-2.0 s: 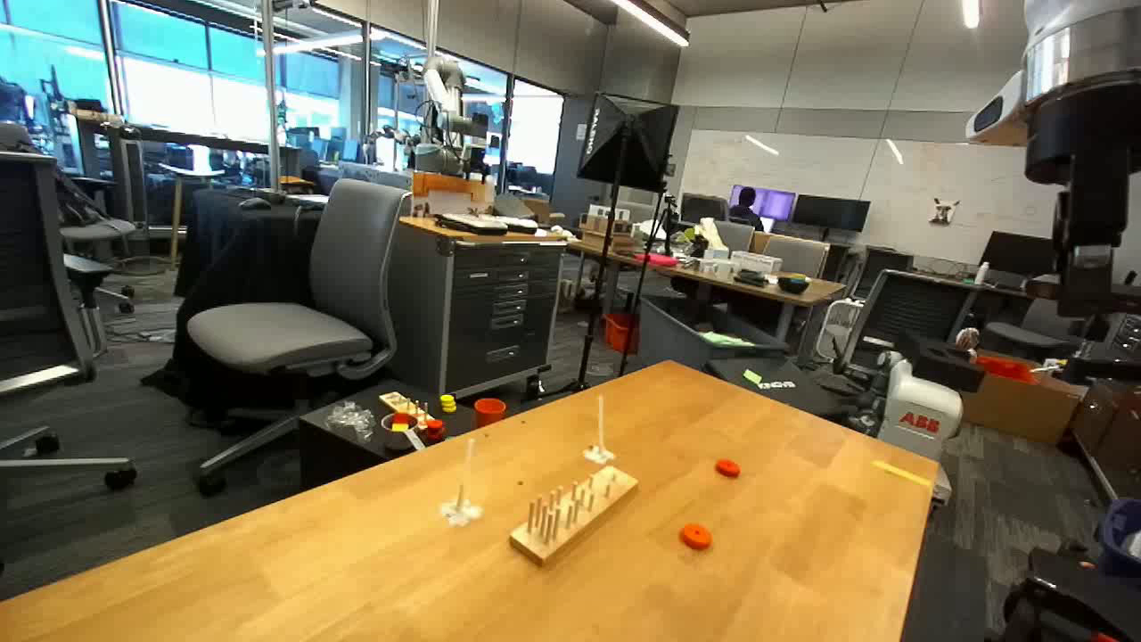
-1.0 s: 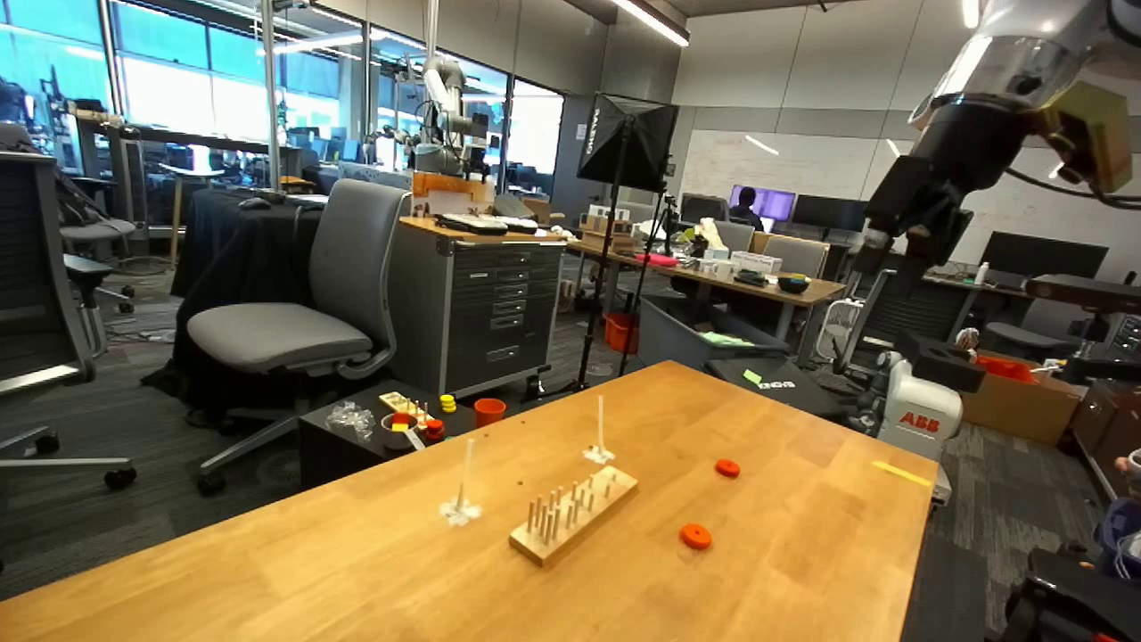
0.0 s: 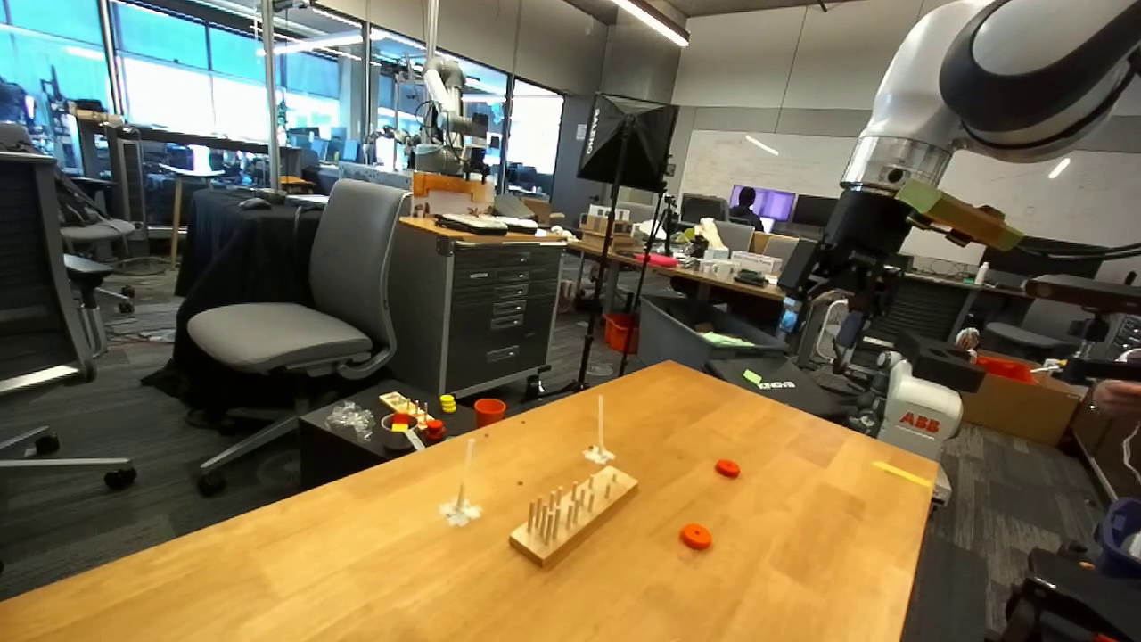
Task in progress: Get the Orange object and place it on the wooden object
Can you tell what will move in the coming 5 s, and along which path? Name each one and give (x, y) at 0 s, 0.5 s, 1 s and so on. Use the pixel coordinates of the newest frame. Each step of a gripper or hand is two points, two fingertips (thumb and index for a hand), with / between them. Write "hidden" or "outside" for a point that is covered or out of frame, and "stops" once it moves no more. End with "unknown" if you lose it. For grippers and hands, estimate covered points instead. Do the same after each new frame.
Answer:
human hand: (1109, 385)/(1096, 396) (1122, 415)/(1108, 426) (1119, 405)/(1103, 423) (1100, 418)/(1087, 437) (1087, 430)/(1077, 449) (1093, 430)/(1083, 448) (1100, 429)/(1090, 446) (1108, 429)/(1097, 441) (1116, 428)/(1104, 436) (1121, 429)/(1109, 437) (1124, 431)/(1114, 439)
gripper: (842, 345)/(790, 334) (843, 356)/(795, 356) (858, 343)/(821, 363) (853, 331)/(827, 361) (820, 321)/(817, 360) (768, 356)/(783, 394) (771, 398)/(795, 438) (756, 421)/(775, 458) (721, 434)/(729, 468) (716, 448)/(721, 481) (710, 470)/(709, 505)

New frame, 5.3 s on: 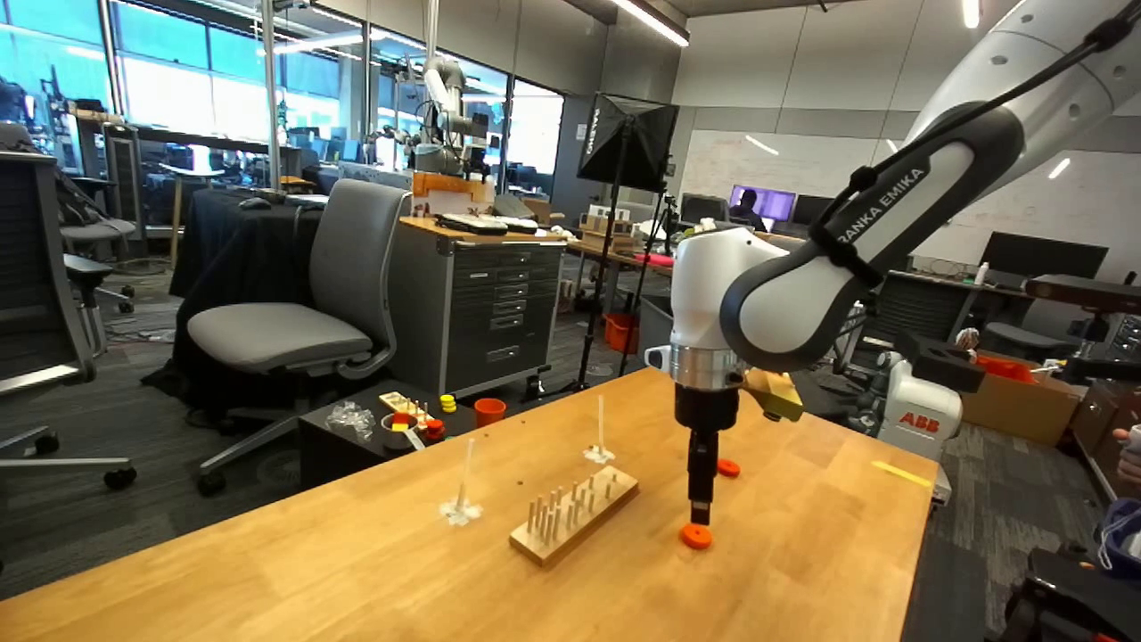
orange disc: (695, 537) (695, 537) (695, 533) (696, 527) (697, 523) (686, 508) (668, 487) (648, 465) (628, 444) (624, 461) (619, 472)
human hand: (1127, 432)/(1118, 440) outside (1136, 410)/(1132, 423) (1132, 409)/(1129, 424) (1124, 399)/(1114, 409) (1088, 391)/(1071, 398) (1066, 401)/(1046, 410) (1055, 420)/(1034, 432) (1045, 439)/(1022, 453) (1054, 445)/(1030, 460) (1060, 452)/(1035, 468)
gripper: (703, 485)/(701, 522) (701, 515)/(700, 555) (693, 518)/(690, 549) (692, 514)/(689, 531) (694, 510)/(691, 525) (688, 501)/(684, 515) (660, 471)/(654, 483) (635, 434)/(625, 442) (630, 437)/(617, 445) (626, 455)/(613, 463) (622, 466)/(609, 474)

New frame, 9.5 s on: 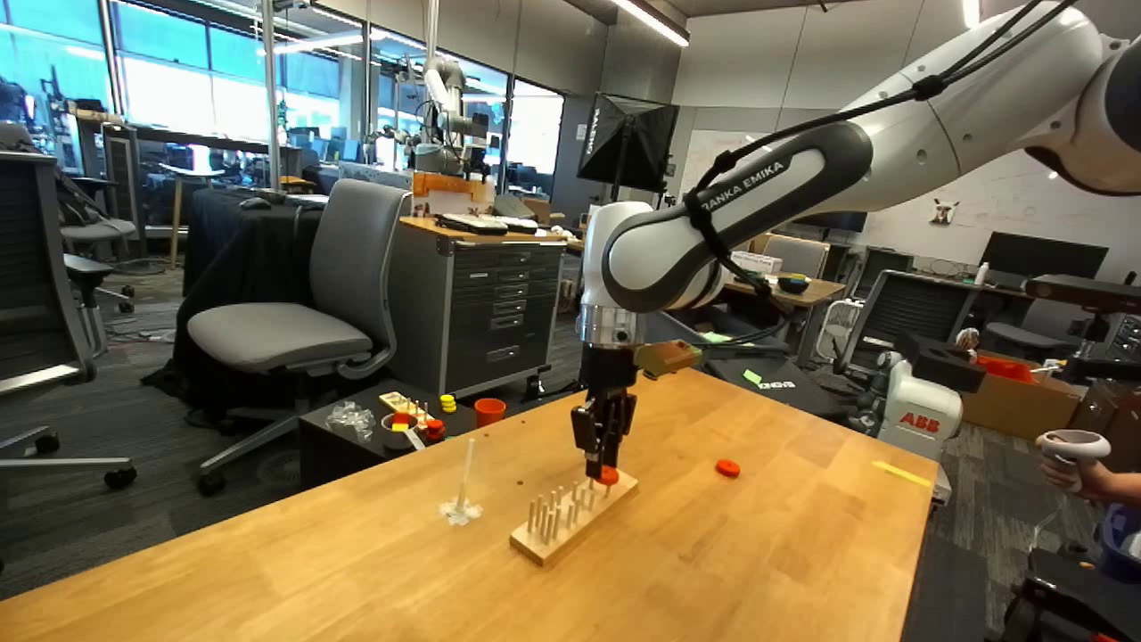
human hand: (1070, 444)/(1043, 462) (1074, 449)/(1048, 467) (1079, 453)/(1052, 471) (1085, 458)/(1058, 475) (1096, 463)/(1067, 474) (1109, 470)/(1076, 472) (1112, 467)/(1080, 471) (1097, 454)/(1069, 457) (1091, 435)/(1063, 438) (1085, 416)/(1058, 419) (1080, 413)/(1054, 417)
gripper: (609, 468)/(596, 477) (611, 470)/(598, 478) (614, 472)/(601, 480) (616, 471)/(602, 479) (616, 471)/(602, 479) (615, 471)/(602, 480) (615, 470)/(602, 481) (614, 470)/(602, 481) (614, 471)/(602, 482) (617, 479)/(606, 490) (626, 477)/(616, 488)

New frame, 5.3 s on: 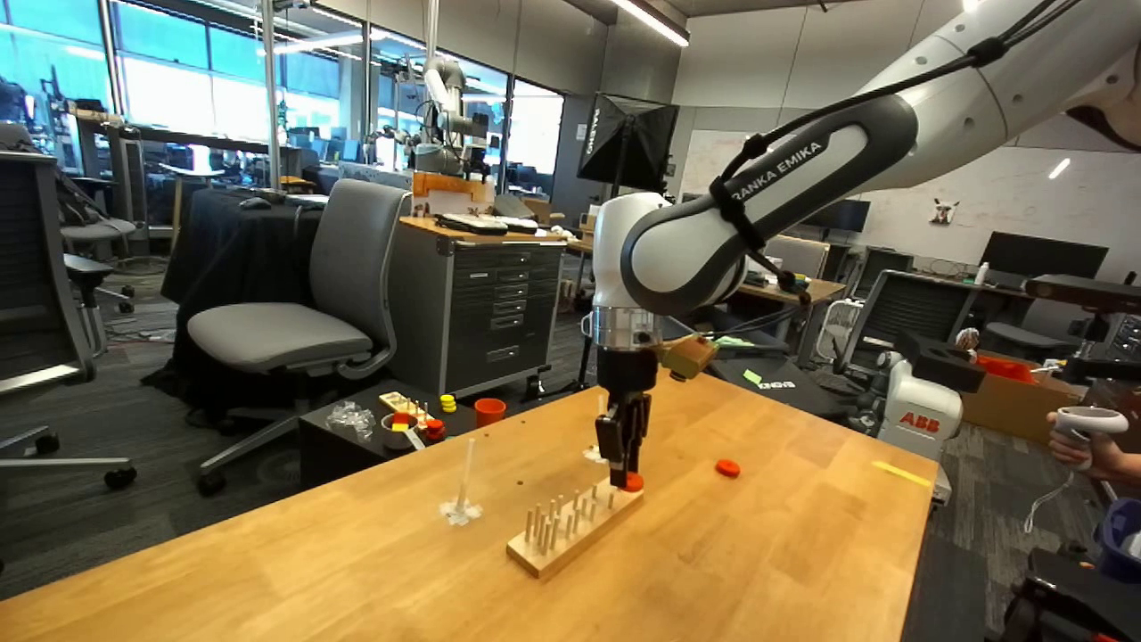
human hand: (1079, 419)/(1052, 424) (1076, 430)/(1048, 437) (1071, 434)/(1040, 443) (1066, 441)/(1036, 448) (1068, 448)/(1039, 458) (1066, 448)/(1038, 458) (1070, 452)/(1040, 461) (1077, 450)/(1047, 458) (1085, 446)/(1054, 453) (1092, 443)/(1062, 448) (1097, 439)/(1065, 444)

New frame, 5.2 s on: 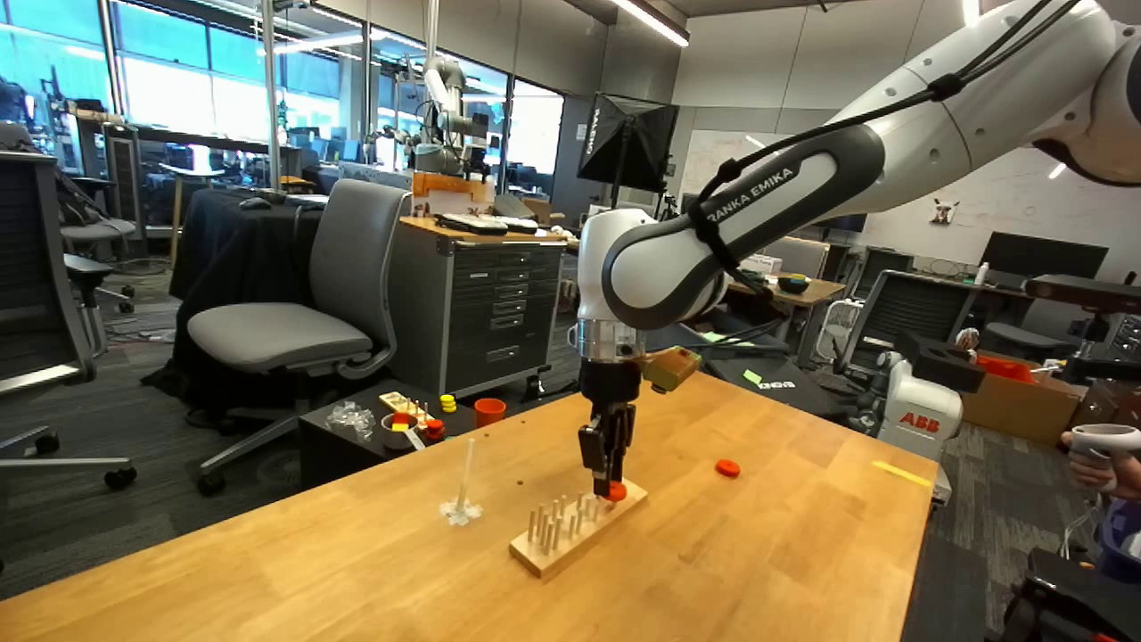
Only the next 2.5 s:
orange disc: (613, 490) (620, 496) (627, 502) (627, 510) stops
human hand: (1098, 437)/(1066, 442) (1095, 434)/(1063, 439) (1091, 431)/(1060, 436) (1088, 410)/(1060, 414) (1084, 373)/(1058, 378) (1080, 351)/(1055, 358)
gripper: (614, 482)/(604, 494) (620, 484)/(609, 496) (628, 493)/(619, 505) (634, 494)/(621, 512) (644, 468)/(624, 496) (660, 429)/(642, 455)

